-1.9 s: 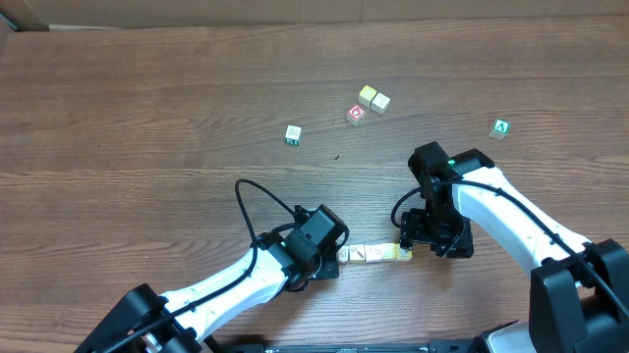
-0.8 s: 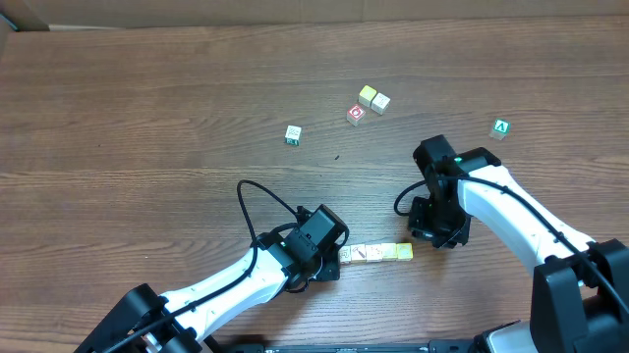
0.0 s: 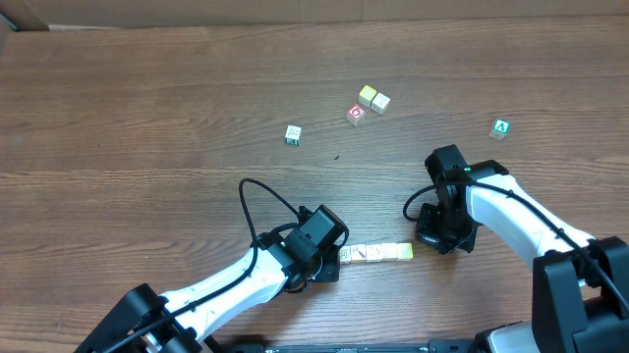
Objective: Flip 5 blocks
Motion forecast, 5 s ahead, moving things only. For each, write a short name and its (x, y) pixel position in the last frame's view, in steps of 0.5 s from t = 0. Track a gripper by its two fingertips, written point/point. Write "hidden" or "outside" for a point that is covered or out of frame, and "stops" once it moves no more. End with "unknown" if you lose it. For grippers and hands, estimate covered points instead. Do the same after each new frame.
wooden block with square symbol: (344, 254) (343, 254) (342, 254) (341, 254) (341, 254) (340, 254) (339, 254) (336, 253) stops
pale wooden block: (389, 252) (388, 252) (387, 253) (386, 254) (386, 254) (385, 254) (385, 255) (381, 256) stops
wooden block with yellow face: (405, 252) (404, 252) (403, 253) (402, 254) (402, 254) (401, 255) (400, 256) (396, 258) stops
robot's left gripper: (328, 263)/(328, 263) (326, 263)/(329, 263) (327, 263)/(327, 263) (323, 259)/(323, 259) (324, 250)/(324, 250) (326, 248)/(326, 248) (327, 249)/(328, 249) (324, 247)/(324, 247) (318, 243)/(319, 244) stops
robot's right gripper: (431, 247)/(431, 247) (411, 251)/(411, 251) (410, 253)/(410, 253) (410, 255)/(410, 255) (410, 256)/(410, 256) (410, 258)/(410, 258) (409, 259)/(409, 259) (404, 264)/(404, 264) stops

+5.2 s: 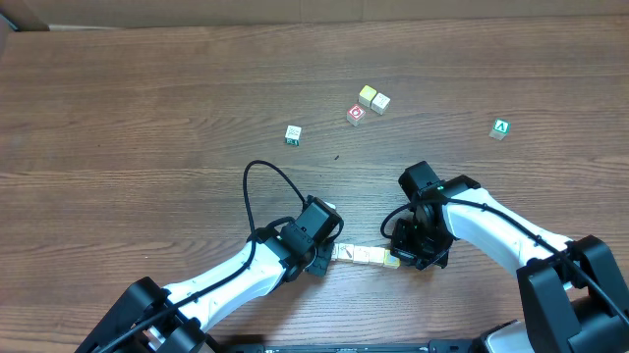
wooden block with square symbol: (331, 251) (331, 250) (331, 249) (330, 248) (325, 245) (325, 241) (325, 240) stops
wooden block with hammer picture: (346, 252) (345, 251) (345, 251) (344, 250) (338, 249) (339, 247) stops
wooden block with red side: (361, 254) (360, 254) (359, 253) (359, 253) (353, 255) (353, 254) (352, 255) (350, 255) stops
pale wooden block: (376, 256) (375, 256) (374, 256) (374, 256) (368, 259) (368, 260) (366, 262) (364, 263) (360, 265) stops
wooden block with yellow face: (391, 259) (391, 259) (390, 260) (389, 260) (382, 265) (381, 267) (379, 270) (377, 272) (373, 274) stops
robot's left gripper: (316, 247)/(316, 247) (321, 249)/(321, 249) (320, 246)/(320, 246) (318, 244)/(318, 244) (313, 241)/(313, 241) (315, 236)/(315, 236) (315, 235)/(315, 235) (314, 234)/(314, 234) (313, 231)/(313, 232) stops
robot's right gripper: (401, 263)/(401, 263) (401, 264)/(401, 264) (400, 264)/(400, 264) (399, 264)/(399, 264) (390, 271)/(390, 271) (390, 272)/(390, 272) (388, 276)/(388, 276) (387, 278)/(387, 278) (383, 282)/(383, 282) stops

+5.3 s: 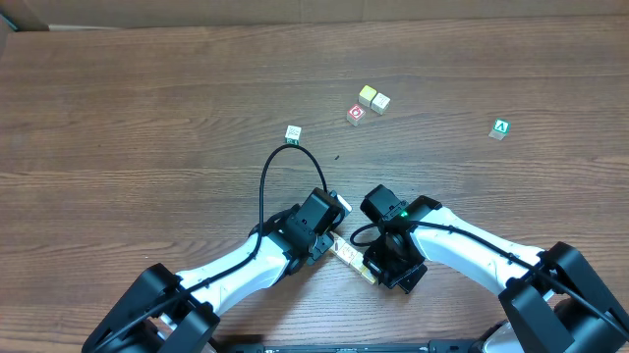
wooden block with red side: (346, 254) (343, 253) (339, 254) (334, 256) (331, 257) (330, 257) (330, 257) (324, 263) (320, 267) stops
pale wooden block: (358, 264) (353, 264) (348, 265) (341, 268) (336, 269) (334, 269) (334, 269) (318, 281) (308, 288) stops
wooden block with yellow face: (370, 275) (364, 275) (358, 275) (349, 279) (342, 281) (339, 281) (337, 281) (308, 299) (290, 311) stops
robot's left gripper: (315, 225)/(316, 225) (313, 221)/(313, 221) (310, 218)/(311, 218) (310, 215)/(310, 215) (310, 214)/(310, 214) (313, 211)/(313, 211) (313, 210)/(314, 210) (320, 220)/(321, 220) (318, 216)/(318, 216) (299, 204)/(299, 204) (272, 209)/(272, 209)
robot's right gripper: (379, 283)/(379, 283) (374, 281)/(374, 281) (364, 285)/(364, 285) (356, 288)/(356, 288) (347, 292)/(347, 292) (344, 291)/(344, 291) (344, 291)/(344, 291) (337, 283)/(337, 283) (343, 284)/(343, 284) (351, 281)/(351, 281) (386, 254)/(386, 254)

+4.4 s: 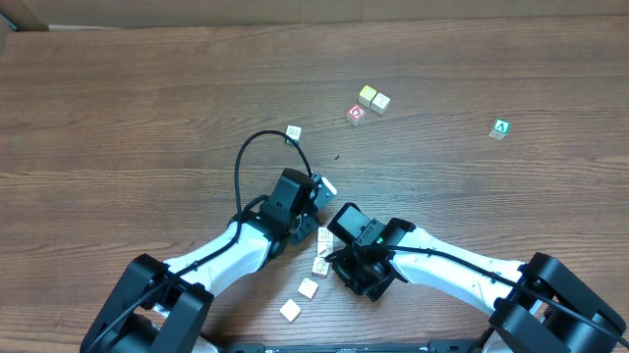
robot's left gripper: (302, 204)/(302, 204) (275, 210)/(275, 210) (271, 271)/(271, 271) (279, 319)/(279, 319) (287, 330)/(288, 329) (274, 337)/(274, 337) (283, 329)/(283, 328) (290, 325)/(290, 325) (295, 321)/(295, 321) (301, 318)/(301, 318) (306, 316)/(306, 316)
robot's right gripper: (348, 284)/(348, 284) (383, 256)/(383, 256) (388, 253)/(388, 253) (387, 254)/(387, 254) stops

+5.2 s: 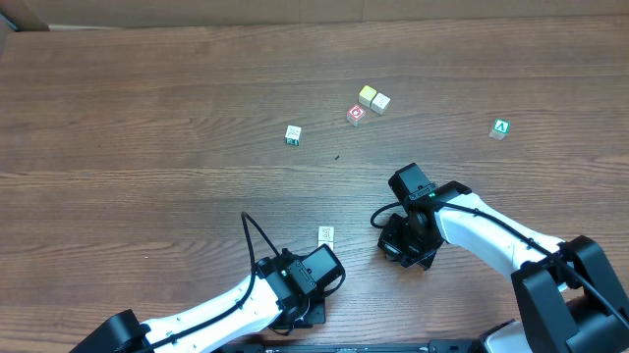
robot's left gripper: (307, 316)/(307, 316) (303, 318)/(303, 318) (298, 298)/(298, 298) (293, 281)/(293, 281) (294, 282)/(294, 282) (299, 280)/(299, 280) (301, 279)/(301, 279) (303, 280)/(303, 280) (307, 278)/(307, 278) (294, 295)/(294, 295) (303, 303)/(303, 303)

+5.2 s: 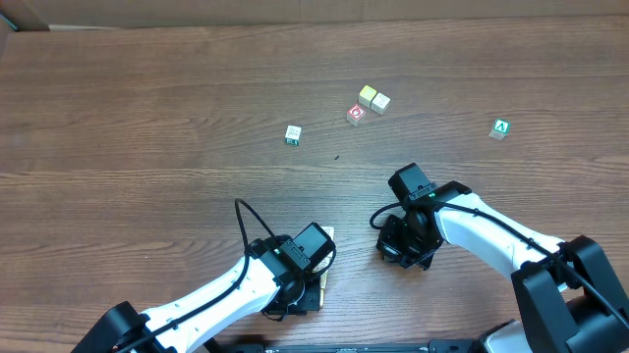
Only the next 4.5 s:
robot's left gripper: (302, 305)/(302, 305) (305, 322)/(305, 322) (309, 320)/(309, 320) (310, 313)/(310, 313) (312, 310)/(312, 310) (317, 302)/(317, 302) (308, 281)/(308, 281) (308, 272)/(308, 272) stops
robot's right gripper: (386, 260)/(386, 260) (385, 260)/(385, 260) (385, 260)/(385, 260) (385, 260)/(385, 260) (385, 260)/(385, 260) (385, 259)/(385, 259) (357, 254)/(357, 254) (341, 251)/(341, 251) (338, 253)/(338, 253) (335, 251)/(335, 251)

